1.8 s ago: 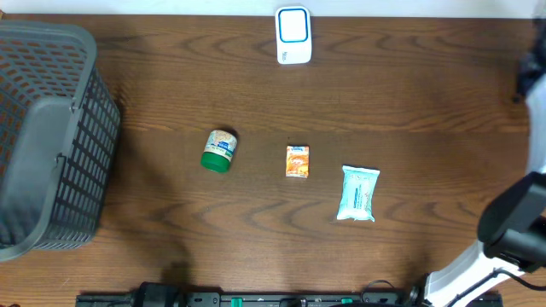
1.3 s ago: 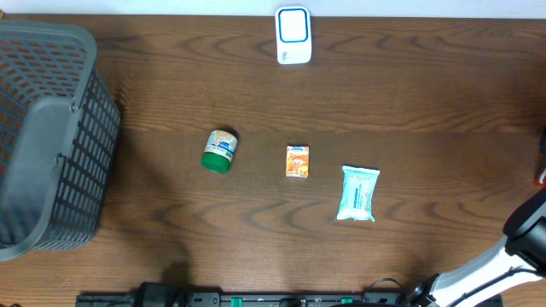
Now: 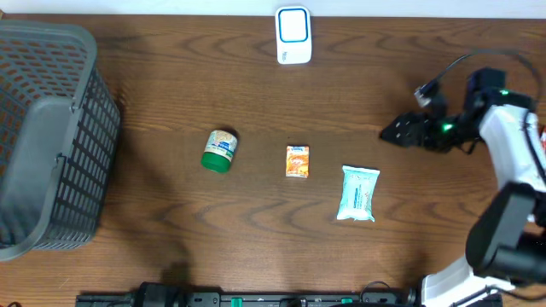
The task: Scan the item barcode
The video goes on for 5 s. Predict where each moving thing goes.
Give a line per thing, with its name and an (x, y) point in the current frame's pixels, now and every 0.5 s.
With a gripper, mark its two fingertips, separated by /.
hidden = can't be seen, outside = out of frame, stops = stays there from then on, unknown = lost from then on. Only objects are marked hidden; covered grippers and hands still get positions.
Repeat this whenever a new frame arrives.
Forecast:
light teal wipes pack: (358, 194) (358, 194) (354, 201) (345, 216) (344, 219) (344, 219) (344, 219) (338, 210) (329, 191) (328, 182) (328, 182)
robot's right gripper: (380, 138)/(407, 143) (365, 161)/(384, 163) (343, 179)/(353, 178) (349, 188)/(349, 188) (348, 172)/(372, 173) (370, 177)/(383, 178) (373, 229)/(373, 229) (342, 234)/(342, 234) (340, 197)/(340, 197) (337, 178)/(367, 187) (337, 173)/(370, 185)

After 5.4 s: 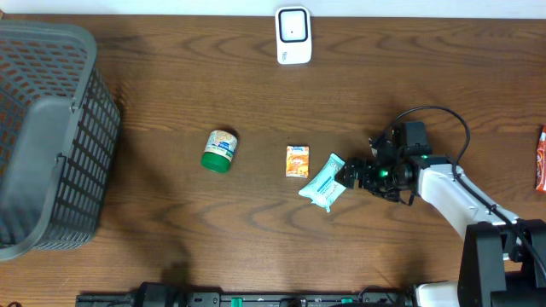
light teal wipes pack: (328, 182) (325, 184) (314, 189) (327, 186) (372, 164) (366, 177) (362, 188) stops
robot's right gripper: (337, 177)/(368, 187) (327, 171)/(352, 181) (333, 185)/(333, 185) (341, 177)/(341, 177) (404, 159)/(404, 159) (390, 170)/(390, 170) (310, 207)/(331, 197) (296, 200)/(335, 183) (358, 180)/(396, 199) (374, 198)/(400, 217) (373, 196)/(395, 218)

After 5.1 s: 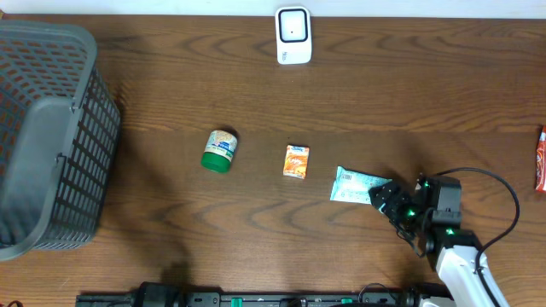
light teal wipes pack: (362, 188) (362, 188) (356, 188) (350, 188) (342, 183) (333, 171) (333, 172) (351, 129) (361, 80) (346, 69) (354, 67)
robot's right gripper: (372, 191)/(392, 213) (373, 185)/(388, 207) (370, 181)/(384, 200) (370, 191)/(370, 191) (357, 182)/(357, 182) (354, 167)/(354, 167) (355, 169)/(355, 169) (387, 135)/(387, 135) (375, 60)/(375, 60) (347, 14)/(347, 14) (345, 41)/(372, 37)

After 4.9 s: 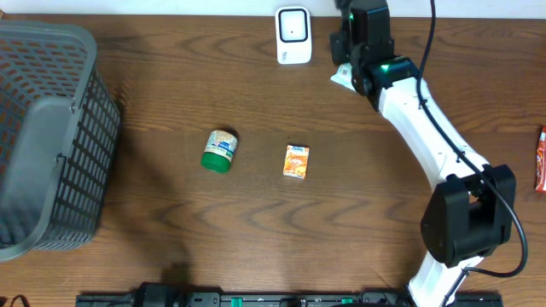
light teal wipes pack: (354, 67) (354, 67) (354, 67) (354, 67) (354, 67) (354, 67) (354, 70) (356, 88) (352, 101) (341, 92) (314, 26)
robot's right gripper: (345, 28)/(354, 26) (397, 40)/(422, 52) (379, 46)/(392, 64) (369, 42)/(383, 61) (362, 40)/(375, 58) (356, 56)/(371, 67) (363, 67)/(363, 67) (366, 90)/(366, 90) (358, 96)/(358, 96) (359, 86)/(359, 86) outside

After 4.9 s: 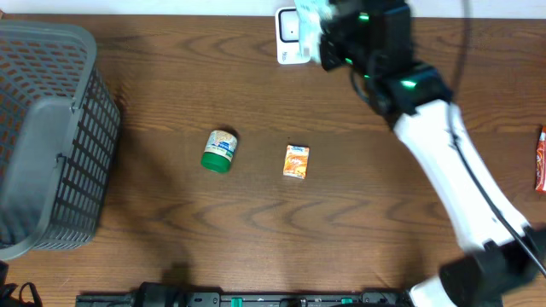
light teal wipes pack: (314, 26) hidden (297, 17) (290, 23) hidden hidden (518, 176) stops
robot's right gripper: (321, 14)/(321, 14) outside (301, 16)/(301, 16) (285, 24)/(285, 24) (385, 1)/(385, 1) (528, 126)/(528, 126) (513, 149)/outside (394, 73)/(438, 54) (295, 148)/(312, 115) (288, 169)/(300, 137) (294, 163)/(303, 142)

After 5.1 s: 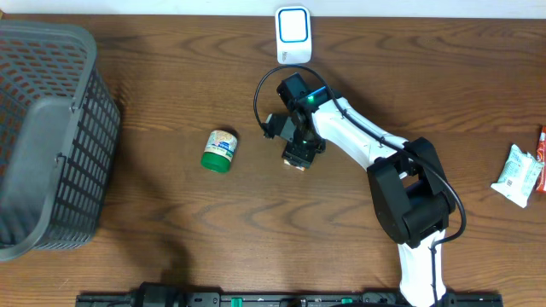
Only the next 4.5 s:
small orange box: (299, 154) (300, 148) (302, 143) hidden hidden (305, 144) (307, 144) (308, 143) (309, 147) (311, 153)
robot's right gripper: (294, 161)/(303, 140) (295, 149)/(324, 138) (283, 147)/(319, 141) (293, 150)/(323, 128) (295, 146)/(318, 134) (292, 155)/(328, 154) (294, 144)/(329, 130) (289, 143)/(319, 131) (297, 149)/(320, 146) (292, 149)/(330, 148)

